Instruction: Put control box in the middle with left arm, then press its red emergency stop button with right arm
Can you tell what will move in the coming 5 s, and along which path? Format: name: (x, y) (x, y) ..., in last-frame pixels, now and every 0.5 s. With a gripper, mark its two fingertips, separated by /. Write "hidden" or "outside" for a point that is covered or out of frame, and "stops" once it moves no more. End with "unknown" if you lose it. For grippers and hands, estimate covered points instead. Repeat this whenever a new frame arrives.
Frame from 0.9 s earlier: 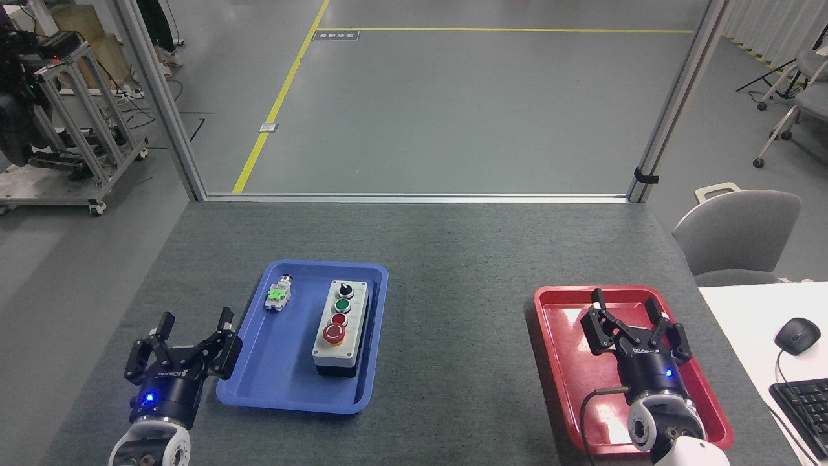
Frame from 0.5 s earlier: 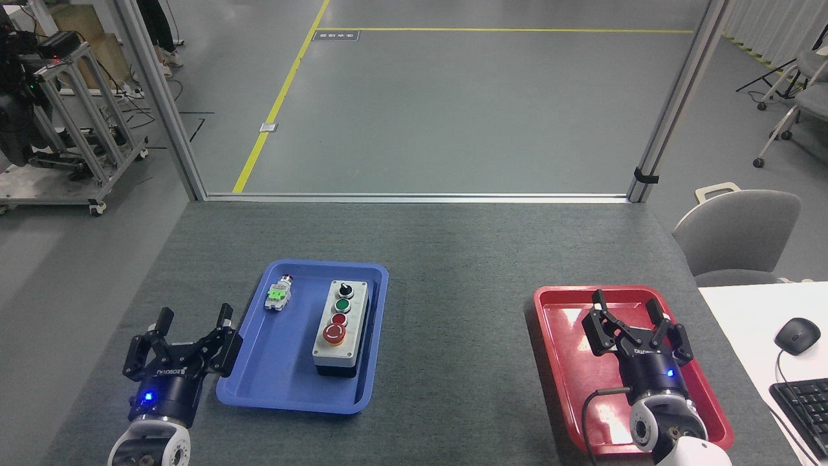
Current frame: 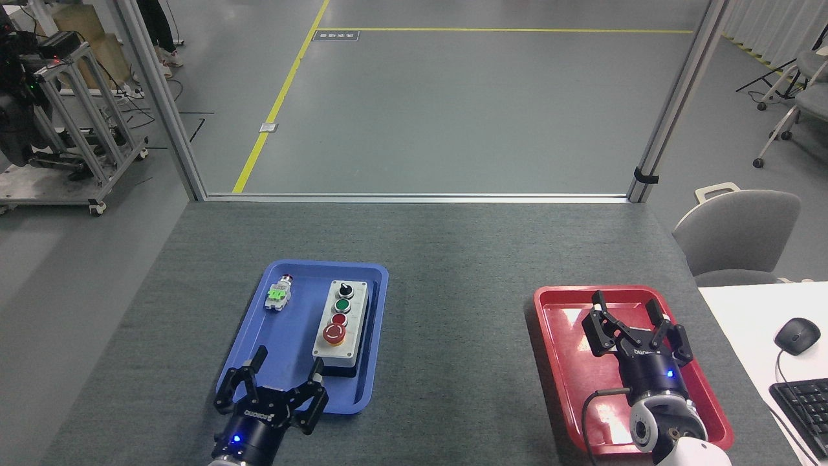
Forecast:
grey control box with buttons: (342, 328) (342, 328) (342, 328) (341, 326) (339, 323) (343, 306) (397, 300) (462, 322) (489, 346) (481, 354) (472, 353)
robot's left gripper: (266, 347)/(317, 356) (294, 358)/(343, 370) (305, 360)/(351, 367) (310, 344)/(356, 350) (321, 332)/(344, 335) (335, 319)/(335, 319) (386, 310)/(386, 310) (458, 332)/(458, 332) (471, 356)/(494, 373) (449, 342)/(493, 370) (343, 324)/(390, 340)
robot's right gripper: (647, 298)/(597, 292) (645, 298)/(595, 292) (644, 296)/(594, 290) (644, 296)/(594, 289) (644, 295)/(595, 289) (645, 295)/(595, 289) (647, 294)/(597, 287) (656, 295)/(605, 287) (658, 295)/(607, 285) (659, 292)/(608, 282) (653, 280)/(616, 273)

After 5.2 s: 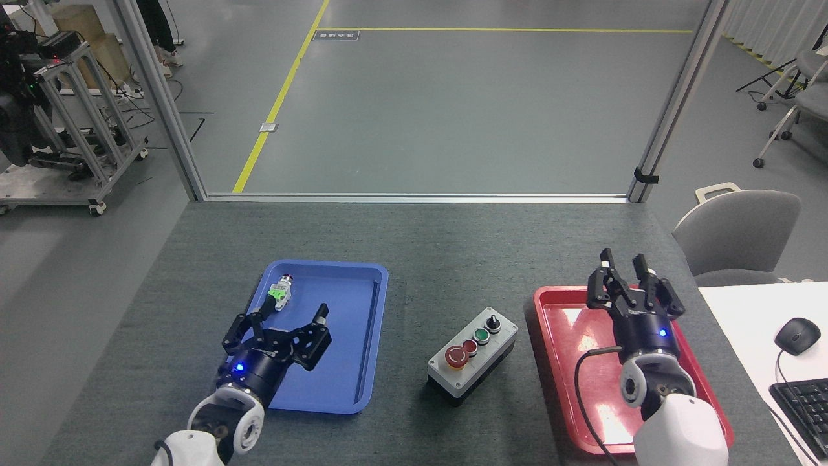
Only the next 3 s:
robot's left gripper: (274, 298)/(321, 304) (210, 281)/(257, 278) (201, 285)/(250, 277) (205, 293)/(253, 285) (204, 312)/(252, 304) (208, 325)/(255, 315) (209, 325)/(256, 315)
robot's right gripper: (618, 250)/(618, 250) (478, 291)/(478, 291) (445, 338)/(445, 338) (441, 347)/(441, 347) (513, 292)/(469, 305) (604, 285)/(556, 282) (607, 312)/(558, 309)

